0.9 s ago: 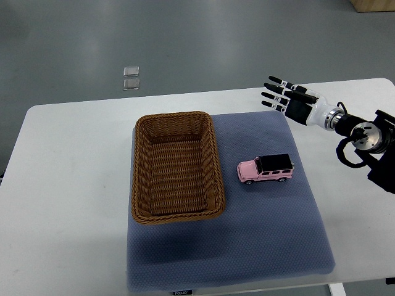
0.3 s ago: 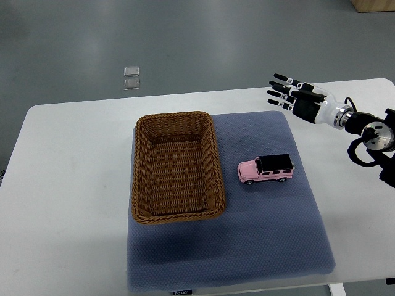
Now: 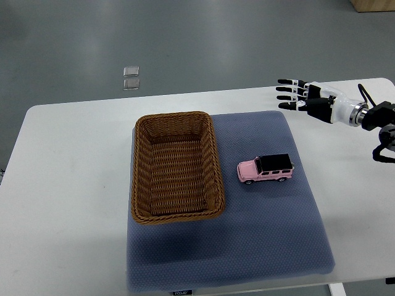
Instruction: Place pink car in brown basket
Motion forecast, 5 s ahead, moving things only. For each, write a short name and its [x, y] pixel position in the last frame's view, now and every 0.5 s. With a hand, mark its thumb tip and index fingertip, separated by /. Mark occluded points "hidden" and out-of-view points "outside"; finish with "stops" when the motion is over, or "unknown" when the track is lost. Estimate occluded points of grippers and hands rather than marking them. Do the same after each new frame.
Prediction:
pink toy car with black roof: [265, 169] [265, 169] [265, 169] [265, 169] [265, 169] [265, 168] [261, 151] [257, 133] [221, 137] [180, 147] [174, 163]
black and white robot hand: [279, 105]/[278, 81] [288, 149]/[266, 119] [285, 176]/[257, 141] [281, 178]/[257, 141] [277, 179]/[253, 147] [272, 179]/[252, 157] [269, 161]/[248, 139] [266, 143]/[244, 121] [231, 146]/[209, 124] [192, 154]/[169, 131] [194, 160]/[164, 123]

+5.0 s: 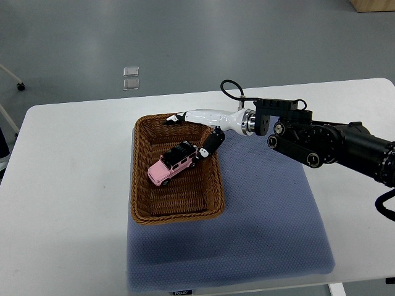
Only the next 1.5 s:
black and white robot hand: [194, 160]/[164, 123] [209, 103]/[205, 63] [259, 97]/[248, 72] [273, 100]/[258, 80]
human hand: outside outside [9, 80]/[6, 89] [27, 74]/[23, 83]

